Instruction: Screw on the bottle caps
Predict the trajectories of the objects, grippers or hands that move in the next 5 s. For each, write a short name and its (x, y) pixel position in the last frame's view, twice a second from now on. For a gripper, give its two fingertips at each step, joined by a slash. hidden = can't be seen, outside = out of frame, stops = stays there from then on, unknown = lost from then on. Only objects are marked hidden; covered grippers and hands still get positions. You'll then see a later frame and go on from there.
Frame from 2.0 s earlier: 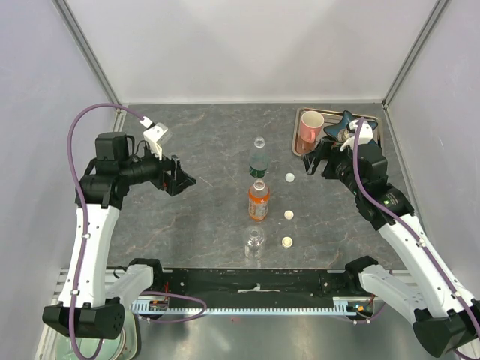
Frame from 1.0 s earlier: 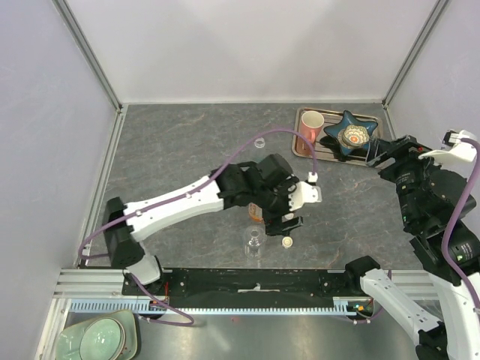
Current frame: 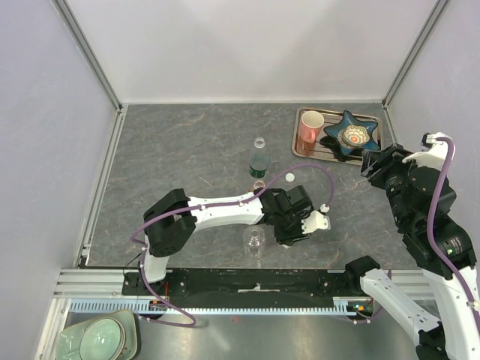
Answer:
cream bottle cap: (287, 242) (288, 242) (288, 242) (288, 242) (288, 242) (288, 242) (288, 242) (289, 242) (291, 239) (291, 177) (266, 138)
robot's left gripper: (290, 238)/(290, 246) (290, 237)/(290, 241) (291, 237)/(291, 241) (290, 228)/(291, 239) (289, 230)/(290, 238) (287, 233)/(287, 239) (287, 237)/(287, 240) (290, 240)/(290, 240) (291, 237)/(291, 237) (292, 163)/(292, 163) (262, 137)/(262, 137)
robot's right gripper: (366, 151)/(381, 156) (361, 154)/(375, 158) (359, 155)/(372, 159) (357, 156)/(370, 161) (355, 159)/(369, 163) (356, 159)/(369, 163) (356, 161)/(367, 164) (356, 161)/(367, 164) (357, 160)/(367, 163) (358, 149)/(371, 153) (299, 147)/(315, 126)

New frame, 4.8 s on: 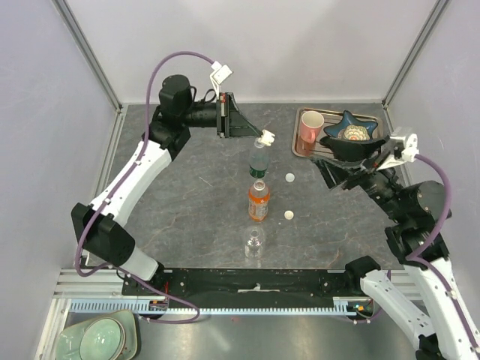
cream bottle cap: (267, 138) (263, 138) (265, 137) (265, 140) (263, 141) (263, 142) (261, 142) (279, 145) (295, 147) (292, 148) (297, 148)
robot's left gripper: (262, 135)/(262, 135) (260, 134)/(260, 134) (263, 135)/(263, 135) (262, 138)/(262, 138) (261, 139)/(261, 139) (260, 140)/(260, 140) (260, 140)/(260, 140) (259, 144)/(256, 142) (246, 200)/(247, 212) (249, 231)/(250, 244) (258, 228)/(261, 241)
robot's right gripper: (312, 152)/(328, 138) (280, 153)/(294, 126) (255, 155)/(270, 131) (256, 147)/(272, 126) (255, 145)/(264, 133) (252, 150)/(262, 135) (253, 147)/(261, 136) (257, 151)/(264, 141) (288, 150)/(296, 139) (284, 152)/(292, 141) (288, 151)/(296, 141)

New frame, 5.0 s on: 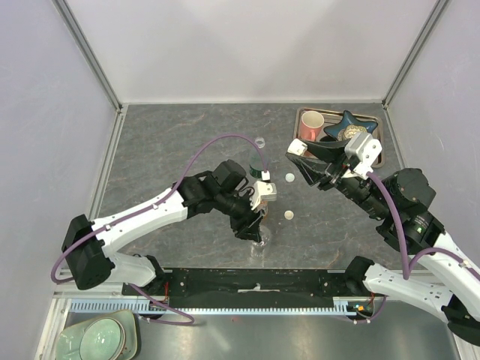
cream bottle cap: (297, 148) (298, 149) (304, 150) (316, 151) (321, 153) (324, 155) (323, 155) (321, 156) (319, 156) stops
clear plastic bottle: (259, 241) (262, 240) (269, 238) (272, 237) (266, 243) (262, 246) (260, 246) (257, 246) hidden hidden hidden
robot's left gripper: (258, 227)/(261, 241) (260, 224)/(264, 238) (272, 228)/(273, 233) (300, 236)/(301, 242) (290, 245)/(291, 251) (289, 249)/(290, 260) (286, 241)/(288, 268) (266, 232)/(267, 260) (252, 235)/(252, 262) (249, 242)/(248, 264) (247, 239)/(247, 258)
robot's right gripper: (288, 151)/(296, 141) (289, 153)/(297, 143) (292, 154)/(300, 143) (306, 154)/(315, 144) (310, 156)/(319, 146) (313, 157)/(322, 147) (312, 158)/(322, 149) (310, 159)/(319, 149) stops

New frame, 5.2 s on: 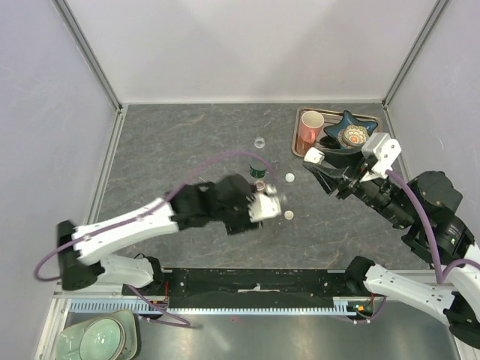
cream bottle cap: (314, 156) (296, 168) (278, 180) (263, 192) (262, 197) (259, 201) (259, 204) (257, 208) (254, 203) (244, 193) (234, 174)
clear plastic bottle: hidden hidden hidden (236, 201) (236, 204) (233, 209) (233, 210) (233, 211) (231, 209) (225, 202) (221, 192)
robot's left gripper: (244, 205)/(247, 226) (208, 185)/(214, 211) (217, 193)/(220, 219) (224, 196)/(225, 221) (223, 199)/(224, 224) (220, 204)/(220, 229) (219, 203)/(218, 229) (217, 202)/(216, 228) (218, 200)/(218, 225) (213, 200)/(216, 225) (224, 183)/(232, 208)
robot's right gripper: (304, 160)/(312, 150) (277, 167)/(281, 155) (264, 191)/(265, 178) (261, 199)/(261, 187) (261, 207)/(261, 195) (258, 209)/(258, 197) (258, 212)/(258, 201) (257, 217)/(258, 205) (252, 212)/(254, 201) (241, 208)/(244, 197) (223, 184)/(228, 173)

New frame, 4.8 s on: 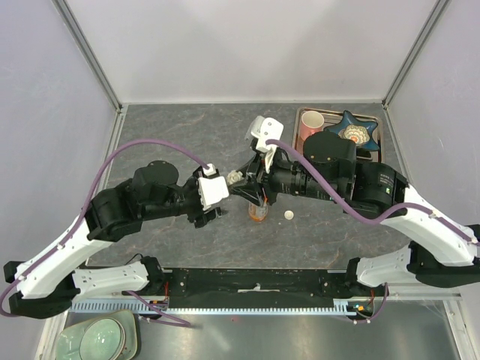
cream bottle cap: (235, 178) (232, 167) (226, 150) (221, 150) (220, 165) (200, 171) (195, 175) (199, 179) (202, 180) (203, 179) (206, 179)
clear plastic bottle: (221, 194) (222, 188) (221, 178) (221, 178) (224, 189) (212, 190) (209, 192) (211, 197) stops
robot's left gripper: (222, 187)/(228, 212) (227, 181)/(236, 205) (232, 182)/(242, 203) (236, 180)/(244, 202) (234, 186)/(240, 211) (227, 181)/(232, 210) (231, 186)/(233, 215) (232, 192)/(233, 220) stops
robot's right gripper: (226, 189)/(231, 178) (222, 178)/(229, 167) (218, 159)/(227, 150) (214, 163)/(227, 149) (215, 179)/(229, 159) (245, 192)/(259, 164) (222, 199)/(229, 159) (208, 184)/(210, 144) (208, 198)/(201, 162) (203, 192)/(199, 171) (199, 191)/(197, 177)

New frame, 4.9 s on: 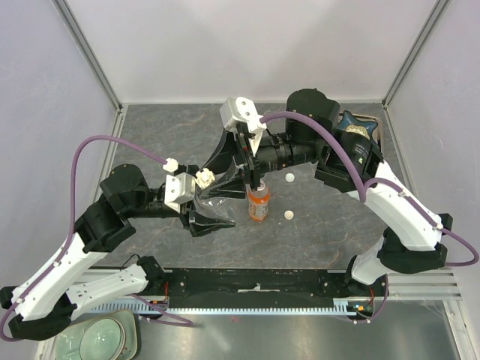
cream bottle cap: (205, 178) (208, 180) (214, 187) (211, 185) (209, 181) (213, 180) (218, 179) (220, 166) (222, 152) (217, 144) (215, 144)
clear plastic bottle: (213, 200) (215, 202) (215, 213) (213, 213) (216, 202) (218, 200) (219, 200) (218, 189) (217, 178) (214, 171) (214, 171)
robot's left gripper: (235, 195)/(235, 223) (234, 196)/(235, 224) (236, 212)/(231, 241) (235, 214)/(230, 242) (235, 205)/(234, 232) (235, 202)/(234, 230) (234, 200)/(234, 227) (232, 188)/(236, 212) (225, 176)/(234, 199) (212, 162)/(226, 182) (215, 168)/(228, 188)
robot's right gripper: (200, 193)/(197, 176) (202, 194)/(200, 179) (206, 204)/(200, 189) (208, 202)/(201, 187) (202, 194)/(198, 180) (207, 195)/(204, 182) (210, 192)/(209, 178) (215, 174)/(217, 161) (210, 163)/(215, 151) (202, 145)/(213, 138) (206, 149)/(219, 143)

